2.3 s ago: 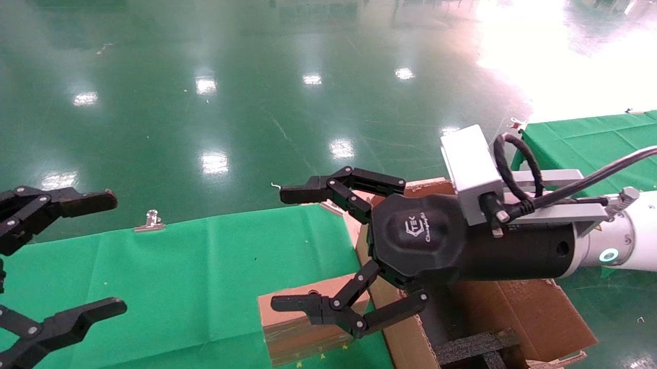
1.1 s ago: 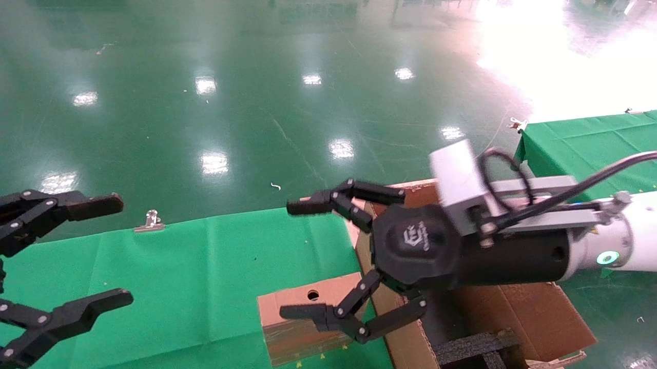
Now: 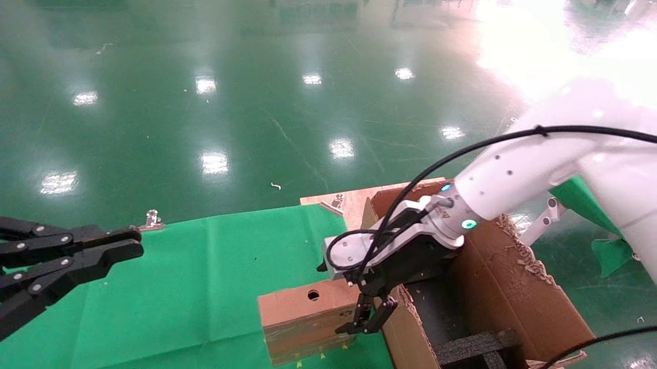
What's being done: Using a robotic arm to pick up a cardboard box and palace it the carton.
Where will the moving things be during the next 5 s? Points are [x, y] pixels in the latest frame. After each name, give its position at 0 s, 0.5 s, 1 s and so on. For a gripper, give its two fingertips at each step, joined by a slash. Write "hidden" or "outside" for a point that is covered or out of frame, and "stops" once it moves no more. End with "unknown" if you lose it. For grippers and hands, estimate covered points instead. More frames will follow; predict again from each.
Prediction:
small brown cardboard box: [312, 318] [312, 318] [312, 318] [313, 320] [308, 274] [301, 197] [353, 148] [448, 187] [493, 226] [497, 234] [501, 236]
robot's left gripper: [63, 263]/[62, 249] [63, 258]/[63, 253] [63, 266]/[61, 247] [57, 289]/[51, 230] [44, 310]/[37, 219] [39, 317]/[31, 216] stops
robot's right gripper: [342, 325]/[326, 277] [351, 322]/[331, 278] [349, 321]/[331, 280] [344, 317]/[331, 288] [333, 297]/[327, 281] [333, 191]/[330, 176] [386, 147]/[385, 132] [488, 182]/[488, 168] [524, 230]/[523, 216] [522, 226]/[525, 214] [526, 230]/[535, 224]

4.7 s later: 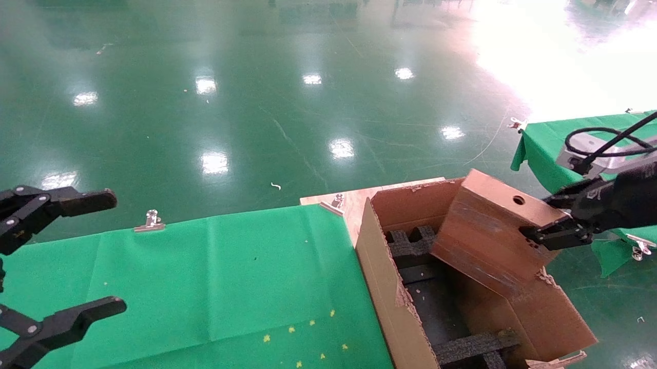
small brown cardboard box: [498, 233] [503, 238] [507, 244] [513, 245] [507, 253] [498, 257] [487, 262] [479, 271] [479, 282] [476, 288] [472, 295]
robot's right gripper: [524, 227]/[530, 217] [525, 234]/[535, 229] [525, 233]/[536, 230] [527, 242]/[539, 239] [521, 249]/[532, 247] [514, 253]/[523, 251] [498, 256]/[507, 254] [487, 267]/[496, 265] [484, 285]/[492, 283] [482, 291]/[490, 289] [481, 283]/[496, 281]

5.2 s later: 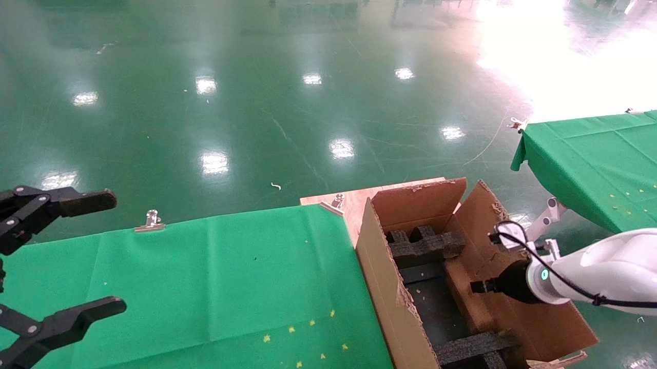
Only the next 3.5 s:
robot's right gripper: [477, 271]/[497, 269] [424, 191]/[455, 190] [379, 139]/[413, 147] [354, 160]/[388, 162] [311, 199]/[342, 187] [277, 237]/[301, 204] [266, 276]/[277, 210] unknown

